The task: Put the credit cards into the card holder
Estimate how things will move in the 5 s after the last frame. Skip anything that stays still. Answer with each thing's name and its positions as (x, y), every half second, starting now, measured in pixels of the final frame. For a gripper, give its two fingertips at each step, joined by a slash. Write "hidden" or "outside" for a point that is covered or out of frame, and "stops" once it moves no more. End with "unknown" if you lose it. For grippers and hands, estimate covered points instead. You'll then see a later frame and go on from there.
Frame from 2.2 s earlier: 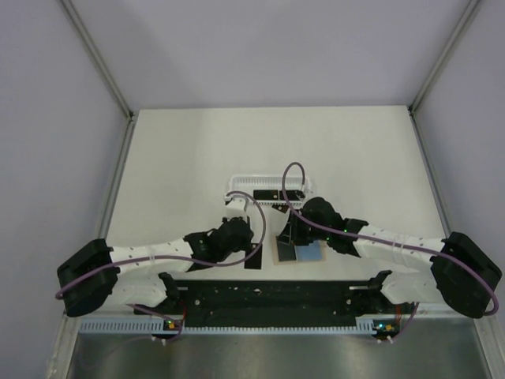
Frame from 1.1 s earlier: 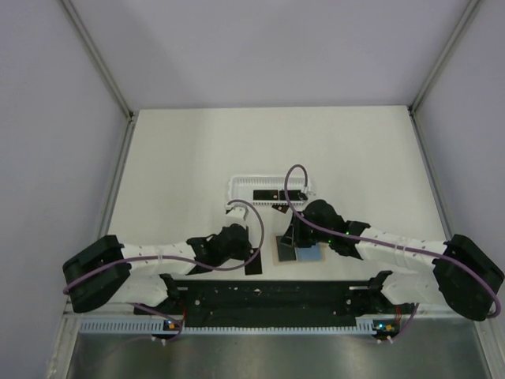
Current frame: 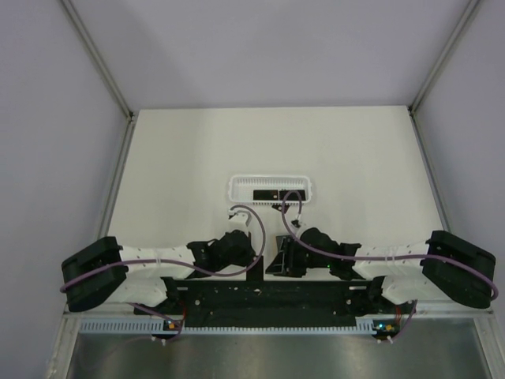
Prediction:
black credit card: (255, 268) (255, 269) (249, 272) (249, 272) (249, 271) (249, 271) (255, 272) (262, 252) (266, 236) (264, 241) (264, 241)
robot's left gripper: (254, 253)/(254, 253) (253, 254)/(253, 254) (251, 254)/(251, 254) (246, 252)/(246, 252) (235, 259)/(235, 259) (238, 266)/(238, 266) (246, 273)/(246, 273) (232, 247)/(242, 247) (242, 229)/(255, 235) (253, 231)/(262, 238) (263, 236)/(263, 236)
robot's right gripper: (267, 271)/(273, 272) (263, 281)/(269, 283) (258, 281)/(258, 281) (260, 274)/(261, 274) (259, 280)/(264, 281) (253, 281)/(258, 283) (255, 281)/(255, 281) (261, 259)/(261, 259) (265, 243)/(265, 243) (264, 250)/(264, 250) (264, 250)/(264, 249)

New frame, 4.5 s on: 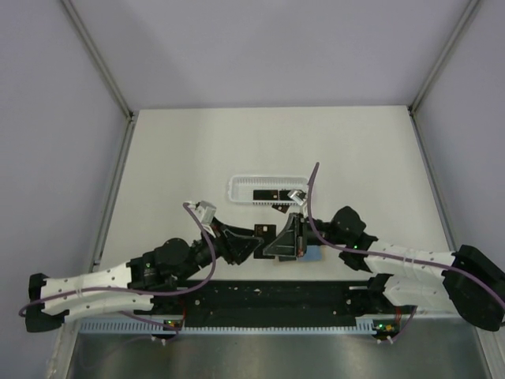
black credit card: (264, 242) (264, 241) (264, 240) (264, 239) (278, 233) (301, 225) (310, 229) (320, 238) (324, 242) stops
robot's left gripper: (254, 232)/(263, 239) (262, 236)/(262, 236) (261, 235)/(261, 235) (262, 235)/(262, 235) (249, 226)/(260, 232) (250, 220)/(263, 225) (268, 228)/(277, 232) (283, 230)/(291, 234) (291, 235)/(298, 239) (294, 238)/(300, 242) (301, 239)/(306, 242)
robot's right gripper: (264, 251)/(264, 251) (265, 249)/(264, 247) (268, 239)/(268, 236) (267, 239)/(266, 238) (275, 230)/(275, 230) (308, 228)/(308, 228) (308, 229)/(308, 229) (321, 238)/(321, 238) (324, 240)/(324, 240) stops

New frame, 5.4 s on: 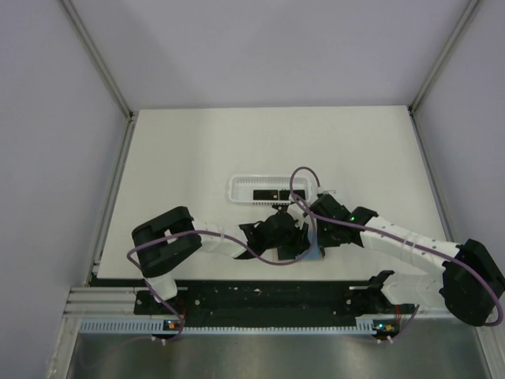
black credit card: (322, 244) (321, 244) (321, 244) (321, 244) (321, 244) (324, 239) (315, 245) (314, 244) (314, 241) stops
robot's left gripper: (306, 242)/(310, 245) (310, 245)/(313, 247) (314, 246)/(314, 246) (312, 246)/(312, 246) (297, 248)/(297, 248) stops
robot's right gripper: (321, 243)/(321, 243) (321, 243)/(321, 243) (321, 243)/(321, 243) (320, 243)/(320, 243) (320, 243)/(320, 243) (324, 239)/(324, 239) (313, 243)/(313, 243) (313, 240)/(313, 240) (314, 238)/(314, 238) stops

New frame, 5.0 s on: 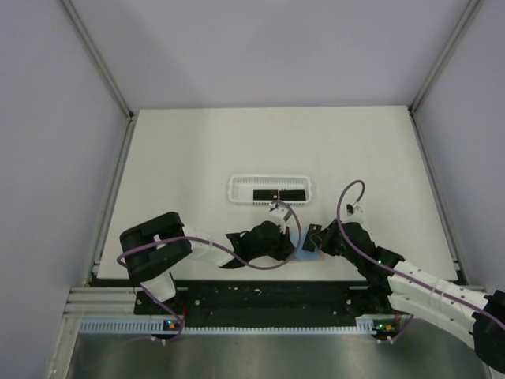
black credit card: (312, 238) (311, 238) (308, 240) (305, 241) (303, 242) (301, 241) (302, 241) (305, 242) (310, 236) (306, 236) (297, 244)
robot's left gripper: (293, 248)/(293, 248) (293, 248)/(293, 248) (293, 248)/(293, 248) (290, 248)/(290, 248) (287, 249)/(287, 249) (287, 247)/(287, 247) (284, 235)/(284, 235) (291, 237)/(291, 237) (282, 243)/(282, 243) (276, 246)/(276, 246) (273, 246)/(273, 246)
robot's right gripper: (311, 236)/(311, 236) (311, 237)/(311, 237) (307, 238)/(307, 238) (305, 239)/(305, 239) (302, 240)/(302, 240) (301, 239)/(301, 239) (301, 239)/(301, 239) (305, 240)/(305, 240) (308, 239)/(308, 239) (303, 225)/(303, 225) (295, 242)/(295, 242)

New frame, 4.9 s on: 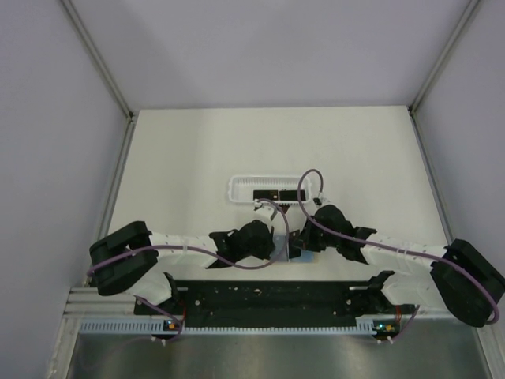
black credit card: (295, 244) (309, 243) (308, 244) (297, 244) (295, 244) (302, 245) (304, 243) (298, 239) (295, 240) (293, 242) (290, 245)
tan card holder with blue sleeves: (291, 248) (304, 247) (305, 247) (296, 248) (293, 248) (292, 247) (290, 247) stops
robot's left gripper: (273, 246)/(273, 246) (273, 246)/(273, 246) (282, 238)/(282, 238) (282, 241)/(282, 241) (281, 247)/(281, 247) (283, 246)/(283, 246) (283, 246)/(283, 246) (276, 245)/(276, 245) (262, 248)/(262, 248) stops
robot's right gripper: (294, 243)/(294, 243) (309, 242)/(309, 242) (308, 242)/(308, 242) (293, 243)/(293, 243) (293, 243)/(293, 243) (302, 243)/(302, 243) (312, 243)/(312, 243) (300, 232)/(300, 232) (289, 240)/(289, 240) (291, 241)/(291, 241) (289, 244)/(289, 244)

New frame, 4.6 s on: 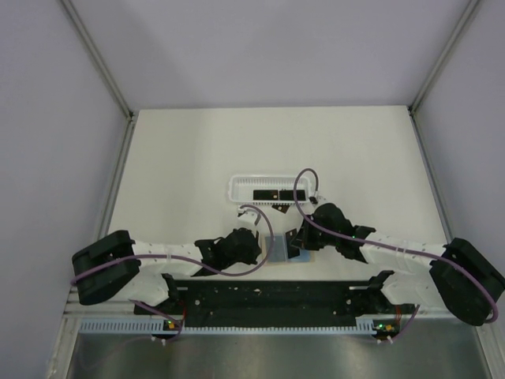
tan card holder with blue sleeves: (287, 249) (288, 249) (289, 249) (288, 249) (289, 249) (297, 250) stops
robot's right gripper: (292, 242)/(292, 242) (289, 245)/(289, 245) (286, 245)/(286, 245) (284, 246)/(284, 246) (282, 246)/(283, 246) (290, 246)/(295, 248) (297, 248)/(298, 248) (292, 248)/(296, 248) (298, 247)/(304, 248) (301, 248)/(306, 248) (298, 246)/(302, 246)

